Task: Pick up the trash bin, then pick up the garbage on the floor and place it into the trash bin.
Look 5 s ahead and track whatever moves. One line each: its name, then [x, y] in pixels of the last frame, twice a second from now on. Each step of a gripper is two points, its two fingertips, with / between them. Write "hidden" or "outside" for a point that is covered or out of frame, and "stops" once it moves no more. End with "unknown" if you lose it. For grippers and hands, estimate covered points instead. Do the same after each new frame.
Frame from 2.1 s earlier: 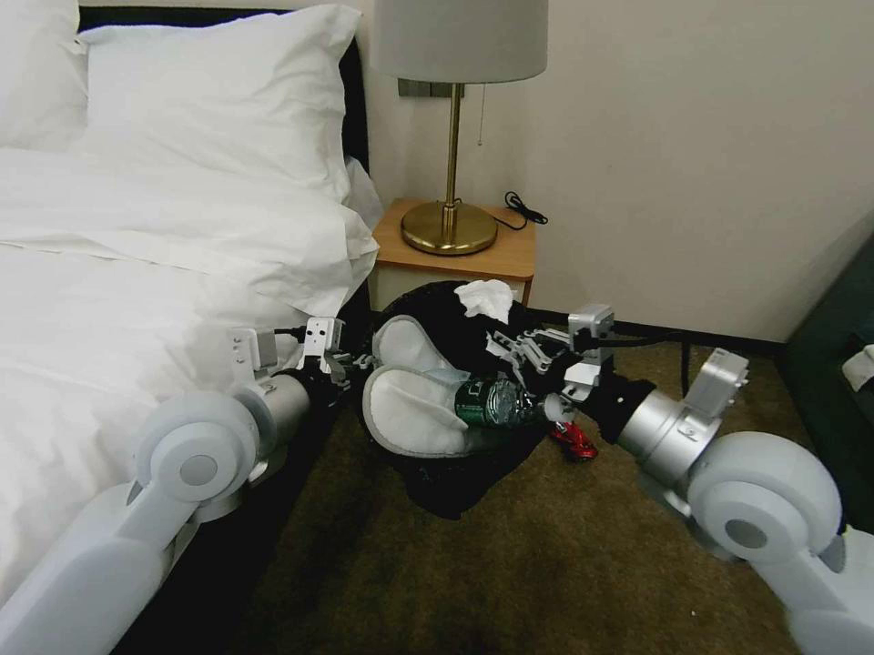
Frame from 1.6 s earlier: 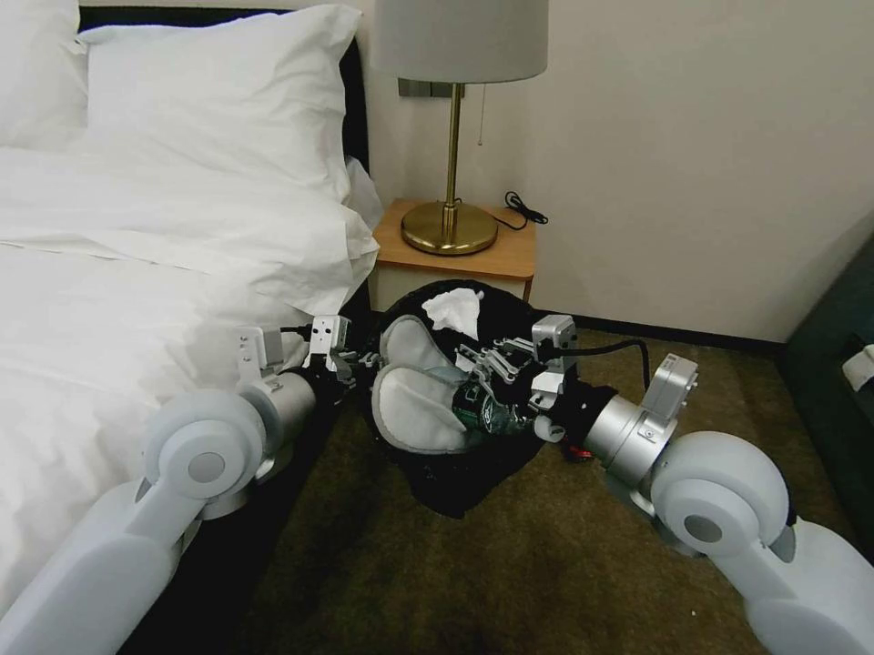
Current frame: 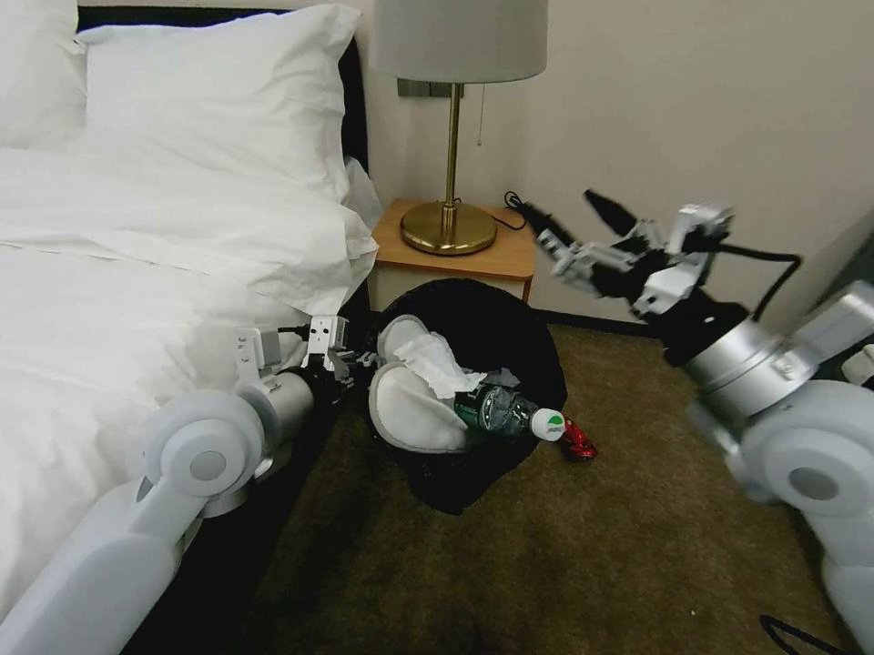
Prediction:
crushed red can: [574, 439] [574, 439] [574, 439] [574, 439] [580, 461] [587, 482] [591, 495] stops
pair of white slippers: [421, 388] [414, 388] [407, 385] [406, 386] [406, 386] [407, 385] [406, 384] [404, 381] [408, 383] [412, 385] [414, 386]
robot's left gripper: [390, 352]/[391, 352] [382, 352]/[383, 352] [373, 349]/[374, 349] [373, 351]/[374, 351] [373, 348]/[374, 348] [375, 349]/[376, 349] [374, 347]/[375, 347] [374, 342]/[375, 342] [385, 348]/[386, 348] stops
robot's right gripper: [593, 193]/[534, 205] [721, 252]/[654, 247] [808, 338]/[717, 334] [818, 354]/[732, 339] [814, 355]/[729, 340] [798, 358]/[715, 344] [715, 398]/[651, 396] [660, 441]/[612, 446] [661, 475]/[619, 479] [614, 480]/[576, 485] [614, 494]/[575, 498]

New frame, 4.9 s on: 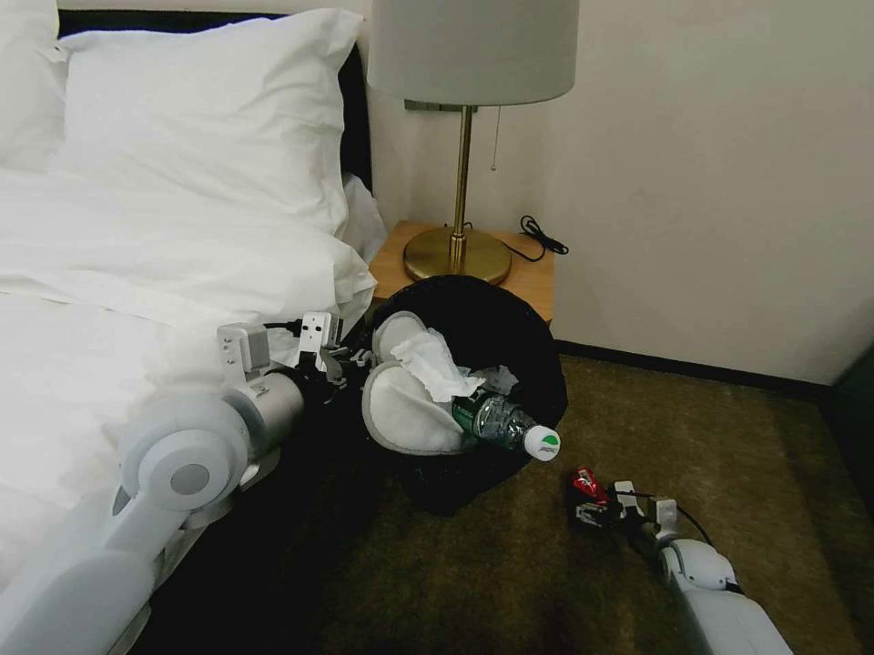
black trash bin: [464, 392] [467, 392] [467, 392] [466, 390] [467, 388] [467, 391] [473, 411] [483, 441] [492, 452] [501, 457] [503, 455]
crumpled white tissue: [434, 364] [437, 364] [437, 364] [436, 363] [436, 362] [436, 365] [442, 383] [451, 410] [460, 419] [468, 425] [473, 424]
crushed red can: [591, 495] [591, 495] [591, 493] [591, 493] [605, 482] [636, 437] [640, 358] [618, 272] [573, 296] [522, 347] hidden
plastic water bottle with green label: [492, 418] [494, 419] [494, 419] [493, 416] [493, 415] [493, 419] [499, 437] [510, 463] [518, 474] [526, 480] [523, 486]
pair of white slippers: [414, 386] [415, 386] [415, 386] [414, 385] [414, 384] [414, 386] [419, 404] [428, 432] [437, 442] [445, 447] [449, 445]
robot's left gripper: [386, 347]/[387, 347] [387, 347]/[389, 347] [387, 347]/[388, 347] [387, 345]/[388, 345] [386, 344]/[387, 344] [388, 345]/[389, 345] [389, 356]/[390, 356] [401, 391]/[402, 391] [416, 412]/[417, 412] [420, 409]/[421, 409] [421, 403]/[422, 403]
robot's right gripper: [609, 494]/[570, 497] [613, 494]/[573, 498] [605, 500]/[567, 503] [604, 503]/[570, 505] [603, 493]/[587, 493] [643, 446]/[625, 446] [674, 342]/[651, 345] [636, 260]/[611, 267] [555, 315]/[532, 329] [522, 359]/[500, 374] [532, 357]/[481, 395]

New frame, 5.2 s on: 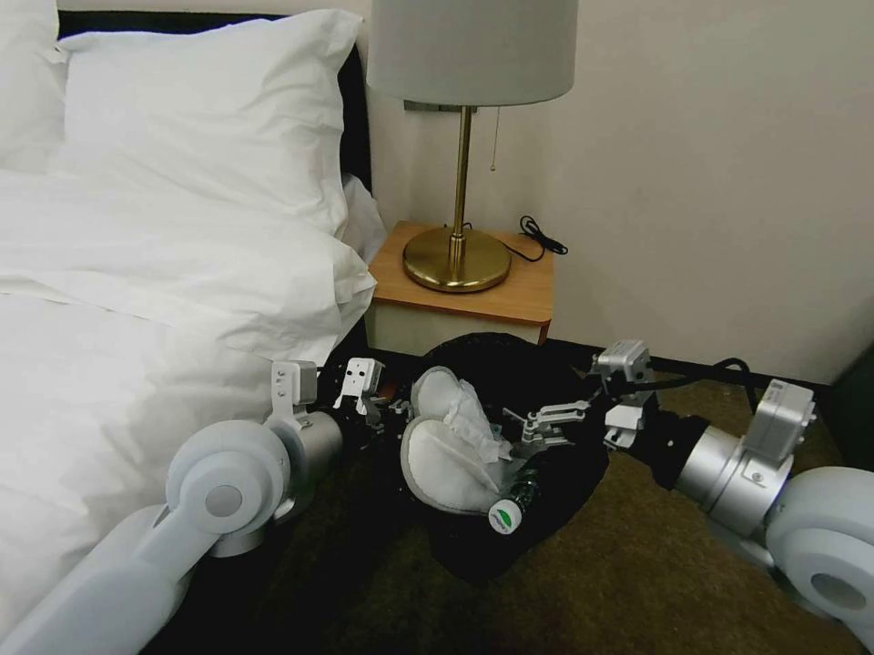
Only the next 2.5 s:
black trash bin: [503, 453] [493, 445] [484, 443] [476, 441] [467, 439] [461, 471]
crumpled white tissue: [474, 423] [467, 416] [459, 415] [451, 413] [442, 412] [436, 439]
crushed red can: hidden [501, 423] [491, 420] [480, 418] [470, 415] [461, 439]
plastic water bottle with green label: [520, 488] [515, 480] [506, 479] [497, 478] [488, 476] [482, 505]
pair of white slippers: [451, 444] [442, 435] [436, 434] [429, 433] [422, 431] [416, 461]
robot's left gripper: [421, 402]/[423, 402] [413, 395]/[414, 395] [393, 391]/[394, 391] [390, 393]/[392, 393] [389, 391]/[390, 391] [383, 416]/[384, 416]
robot's right gripper: [540, 348]/[485, 387] [600, 263]/[536, 291] [734, 243]/[647, 256] [776, 356]/[676, 363] [758, 417]/[660, 422] [752, 433]/[652, 434]

